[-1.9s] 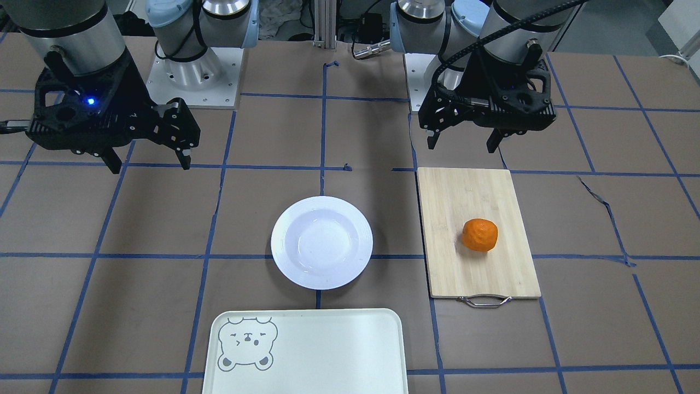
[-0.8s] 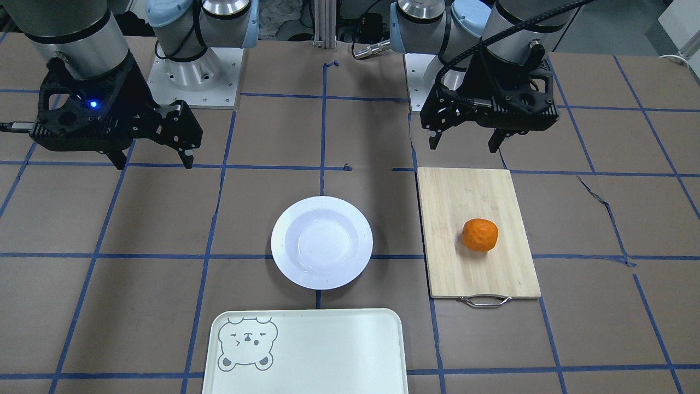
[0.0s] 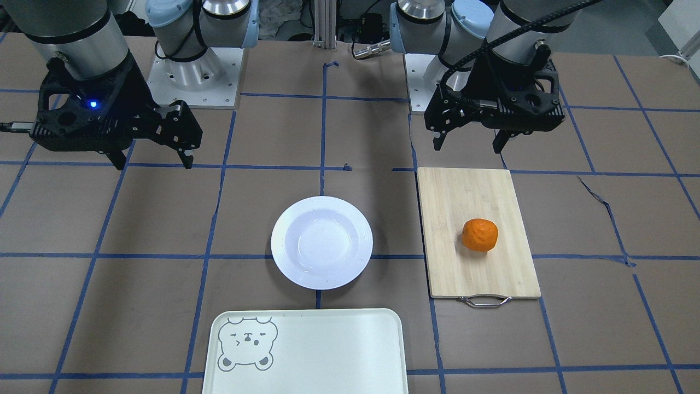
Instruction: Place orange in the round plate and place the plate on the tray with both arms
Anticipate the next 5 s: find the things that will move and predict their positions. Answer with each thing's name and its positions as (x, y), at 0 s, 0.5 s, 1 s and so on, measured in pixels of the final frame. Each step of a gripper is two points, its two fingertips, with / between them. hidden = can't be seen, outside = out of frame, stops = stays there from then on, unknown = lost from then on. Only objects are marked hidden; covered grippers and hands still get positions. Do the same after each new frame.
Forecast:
orange: (479, 234) (479, 234) (479, 234) (479, 234) (478, 236) (477, 240) (476, 245) (443, 243) (392, 237) (342, 231) (322, 229)
robot's left gripper: (492, 150)/(438, 147) (493, 155)/(440, 153) (496, 182)/(448, 181) (505, 210)/(462, 210) (502, 226)/(463, 224) (496, 230)/(458, 229) (493, 238)/(463, 237) (449, 235)/(418, 237) (371, 223)/(341, 229) (339, 222)/(310, 226) (340, 224)/(304, 229)

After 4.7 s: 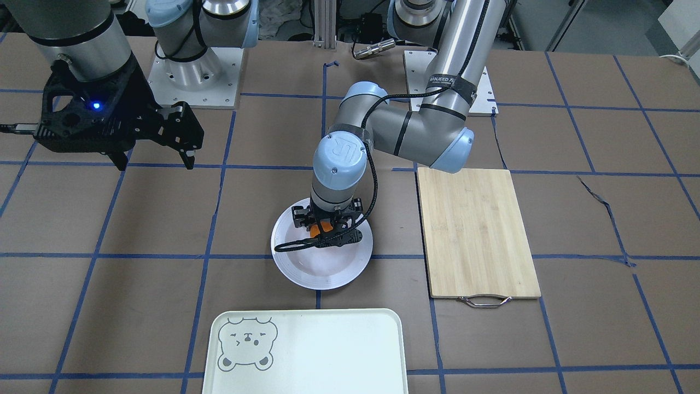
robot's left gripper: (337, 223)/(308, 227) (342, 224)/(303, 228) (361, 203)/(317, 207) (385, 158)/(336, 160) (394, 141)/(343, 137) (443, 145)/(390, 139) (485, 149)/(429, 148) (481, 151)/(426, 149) stops
robot's right gripper: (187, 164)/(125, 165) (187, 169)/(126, 171) (197, 177)/(140, 180) (241, 207)/(196, 211) (271, 228)/(235, 232) (295, 240)/(261, 244) (300, 241)/(266, 245) (302, 241)/(269, 245) (304, 241)/(274, 245) (303, 242)/(277, 245) (300, 243)/(281, 245)

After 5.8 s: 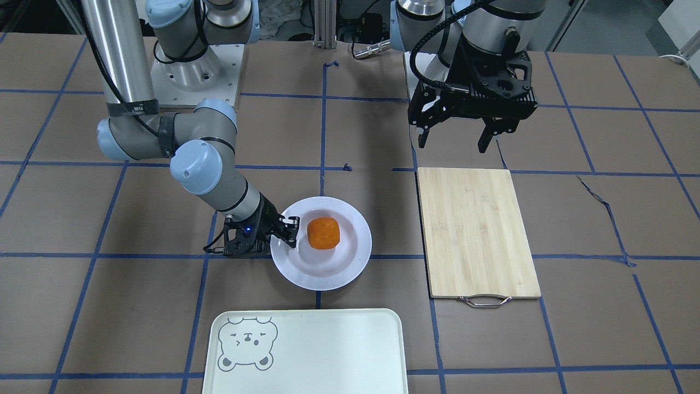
orange: (324, 233) (325, 240) (326, 246) (329, 276) (331, 310) (317, 331) (304, 352) stops
white round plate: (320, 243) (320, 249) (320, 255) (322, 288) (322, 326) (310, 346) (298, 365) stops
robot's right gripper: (292, 244)/(289, 245) (292, 246)/(288, 246) (290, 251)/(288, 251) (290, 267)/(288, 267) (286, 335)/(283, 335) (266, 372)/(263, 371) (259, 371)/(246, 368) (216, 378)/(178, 371) (186, 298)/(133, 291) (195, 176)/(134, 174) (193, 147)/(131, 148)

